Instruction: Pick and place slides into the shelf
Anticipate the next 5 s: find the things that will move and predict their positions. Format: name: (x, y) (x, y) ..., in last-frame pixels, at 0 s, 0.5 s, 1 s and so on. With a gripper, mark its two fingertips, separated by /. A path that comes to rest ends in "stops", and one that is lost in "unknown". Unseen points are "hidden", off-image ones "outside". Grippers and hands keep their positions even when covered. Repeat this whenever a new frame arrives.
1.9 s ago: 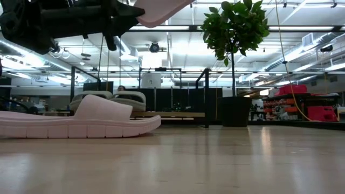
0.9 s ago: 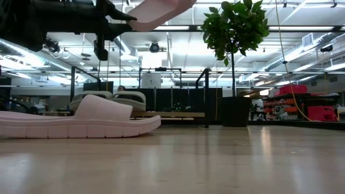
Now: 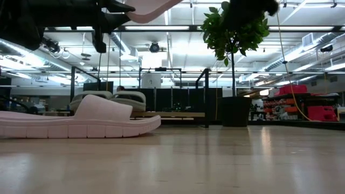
pink slide sandal: (158, 2) (153, 0) (168, 3) (168, 7) (163, 10) (156, 17) (155, 19) (156, 18) (158, 18) (159, 21) (162, 22)
robot's left gripper: (134, 14)/(134, 9) (138, 4)/outside (149, 18)/(149, 14) (149, 25)/(149, 21) (147, 26)/(146, 22) (140, 26)/(140, 22) (139, 22)/(138, 18) (141, 23)/(141, 19) (143, 23)/(142, 20) (146, 28)/(145, 24) (149, 27)/(149, 23)
robot's right gripper: (222, 29)/(230, 30) (232, 20)/(242, 33) (197, 12)/(204, 23) (181, 16)/(188, 24) (198, 1)/(200, 14) outside/(177, 7) (160, 12)/(164, 25) (158, 9)/(164, 27) (160, 13)/(164, 28) (160, 13)/(165, 29) (152, 21)/(155, 35)

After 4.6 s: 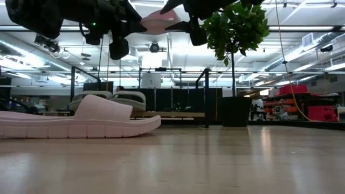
pink slide sandal: (160, 22) (162, 22) (163, 21) (163, 23) (163, 23) (163, 23) (162, 24) (160, 25) (153, 40) (152, 63) (154, 81)
robot's left gripper: (146, 28)/(145, 24) (149, 27)/(149, 23) (149, 29)/(149, 25) (149, 30)/(149, 26) (150, 29)/(150, 26) (152, 28)/(151, 24) (154, 27)/(153, 18) (151, 20)/(148, 7) outside outside outside
robot's right gripper: (160, 13)/(165, 29) (152, 20)/(155, 33) (155, 14)/(158, 26) (153, 14)/(156, 26) (154, 16)/(158, 28) (156, 20)/(158, 28) (156, 21)/(157, 25) (162, 24)/(163, 26) (168, 36)/(170, 38) (165, 57)/(167, 60) (163, 76)/(165, 78)

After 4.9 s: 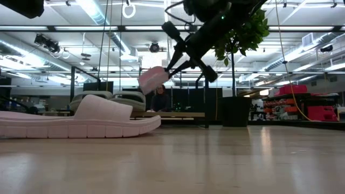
pink slide sandal: (154, 80) (156, 87) (158, 93) (159, 98) (161, 99) (159, 99) (157, 99) (158, 101) stops
robot's right gripper: (164, 72)/(166, 74) (165, 78)/(167, 80) (165, 85)/(167, 87) (165, 88)/(167, 90) (165, 88)/(167, 90) (159, 90)/(161, 93) (158, 91)/(162, 96) (157, 90)/(164, 99) (159, 93)/(167, 102) (161, 66)/(168, 77) (182, 75)/(195, 85)

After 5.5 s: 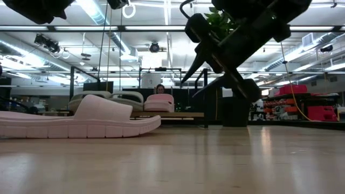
pink slide sandal: (74, 120) (74, 120) (74, 120) (72, 120) (69, 120) (87, 116) (125, 69) (168, 3) (177, 4) (183, 5) (183, 4)
robot's right gripper: (181, 82)/(192, 96) (166, 84)/(177, 100) (163, 107)/(175, 122) (140, 116)/(152, 131) (149, 132)/(163, 144) (155, 135)/(157, 137) (194, 61)/(195, 62) outside outside outside outside

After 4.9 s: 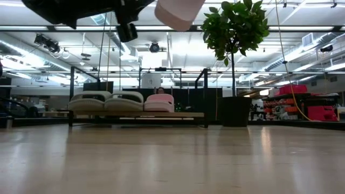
pink slide sandal: (182, 3) (186, 5) (187, 2) (207, 0) (212, 1) (203, 10) (195, 14) (209, 23) (205, 25) (205, 27) (208, 31)
robot's left gripper: outside (176, 10)/outside (162, 5)/outside (158, 14)/outside outside (171, 13)/(182, 4) (181, 25)/(193, 14) (184, 32)/(193, 21) (186, 37)/(196, 26) (189, 35)/(193, 30) (200, 41)/(202, 35)

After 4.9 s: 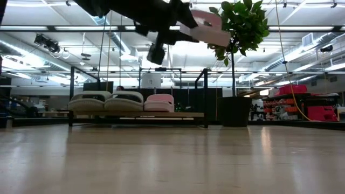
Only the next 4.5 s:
pink slide sandal: (205, 29) (212, 31) (215, 25) (213, 26) (209, 29) (197, 45) (185, 63) (180, 77) (182, 84) (185, 86)
robot's left gripper: (197, 40)/(199, 34) (207, 33)/(208, 27) (209, 31)/(209, 25) (209, 28)/(210, 22) (208, 33)/(209, 15) (175, 28)/(176, 7) outside outside stops
robot's right gripper: outside (209, 6)/(203, 6) (205, 22)/(202, 20) (203, 25)/(203, 25) (202, 25)/(202, 24) (189, 42)/(189, 42) (175, 62)/(175, 62) (176, 76)/(176, 76) (179, 78)/(179, 78) (180, 80)/(180, 80)

